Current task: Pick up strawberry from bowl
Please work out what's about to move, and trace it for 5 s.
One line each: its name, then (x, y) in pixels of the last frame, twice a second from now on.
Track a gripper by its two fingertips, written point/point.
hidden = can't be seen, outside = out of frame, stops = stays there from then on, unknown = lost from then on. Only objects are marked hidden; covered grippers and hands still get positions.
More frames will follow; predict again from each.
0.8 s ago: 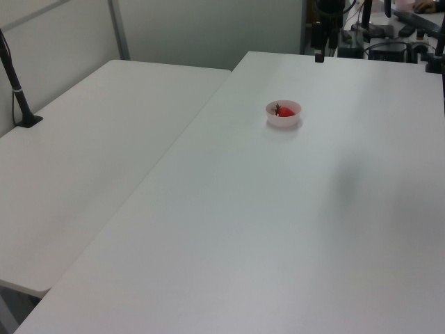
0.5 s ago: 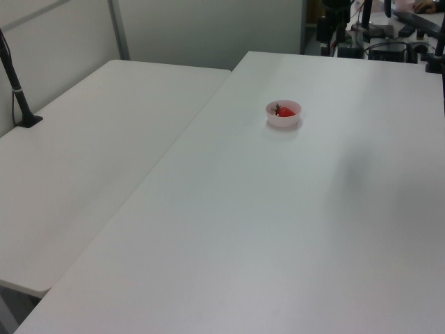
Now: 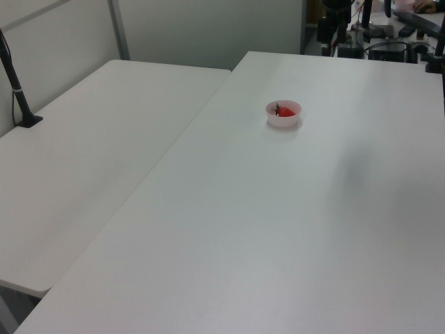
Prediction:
red strawberry: (285, 112) (285, 112) (285, 112) (285, 112) (285, 112) (285, 112) (282, 109) (290, 99) (309, 91) (319, 92) (319, 97)
gripper: (341, 43)/(327, 55) (331, 56)/(315, 68) (314, 76)/(294, 84) (296, 91)/(280, 97) (292, 101)/(277, 106) (291, 110)/(276, 115) (286, 109)/(277, 112) (292, 95)/(284, 100) (311, 85)/(306, 90) (321, 93)/(316, 98) (320, 77)/(309, 88)

